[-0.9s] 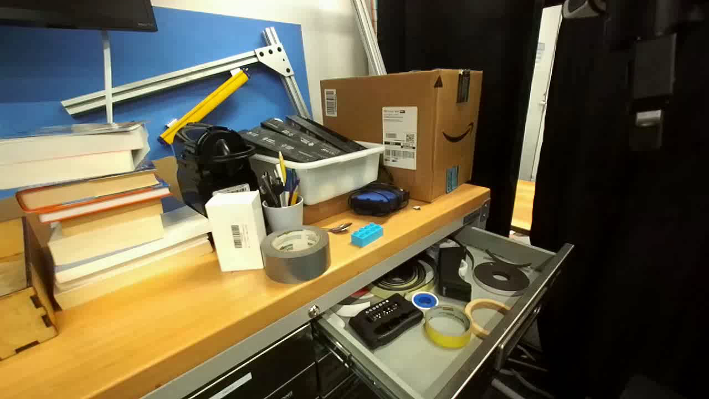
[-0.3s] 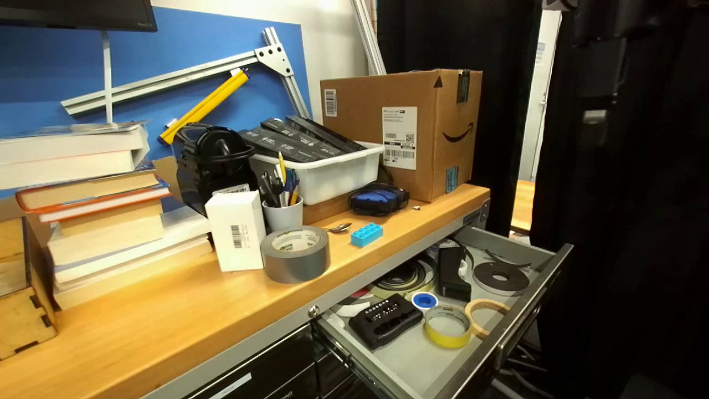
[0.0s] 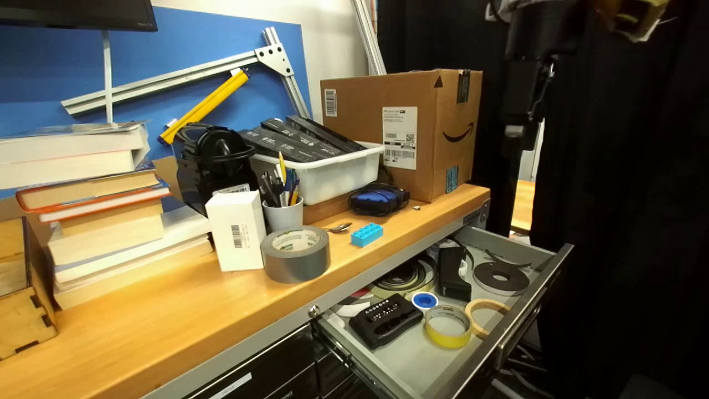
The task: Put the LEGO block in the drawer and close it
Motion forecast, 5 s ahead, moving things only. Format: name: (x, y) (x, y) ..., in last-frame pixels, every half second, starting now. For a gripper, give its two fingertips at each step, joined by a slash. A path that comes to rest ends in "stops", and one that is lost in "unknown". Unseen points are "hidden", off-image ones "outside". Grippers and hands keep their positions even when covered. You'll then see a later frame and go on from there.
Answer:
blue LEGO block: (367, 234) (367, 234) (367, 234) (367, 234) (368, 234) (392, 236) (415, 243) (437, 288) (452, 322) (449, 325) (443, 321)
gripper: (526, 150)/(513, 157) (444, 188)/(426, 203) (404, 202)/(380, 219) (389, 225)/(363, 244) (385, 223)/(359, 242) (383, 230)/(364, 244) (436, 237)/(417, 252) (471, 288)/(454, 305) (503, 285)/(478, 305) (559, 302)/(538, 326) (532, 305)/(515, 337)

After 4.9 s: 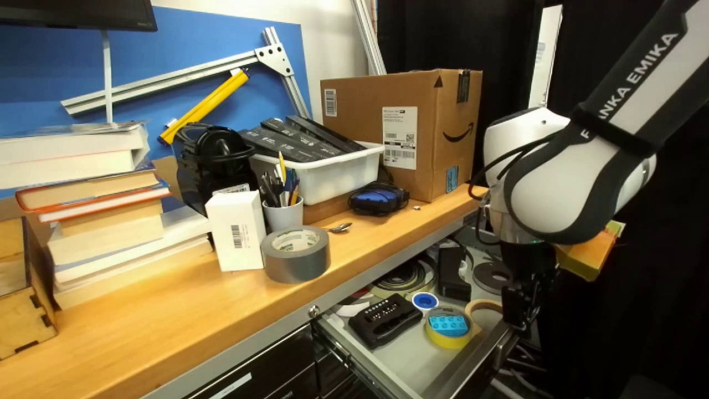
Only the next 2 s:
blue LEGO block: (449, 325) (427, 312) (403, 298) (383, 287) hidden
grey metal drawer with black front: (448, 315) (426, 313) (408, 311) (392, 310) (387, 309)
gripper: (543, 307)/(525, 337) (504, 311)/(488, 347) (468, 306)/(447, 340) (418, 285)/(393, 314) (404, 272)/(376, 297)

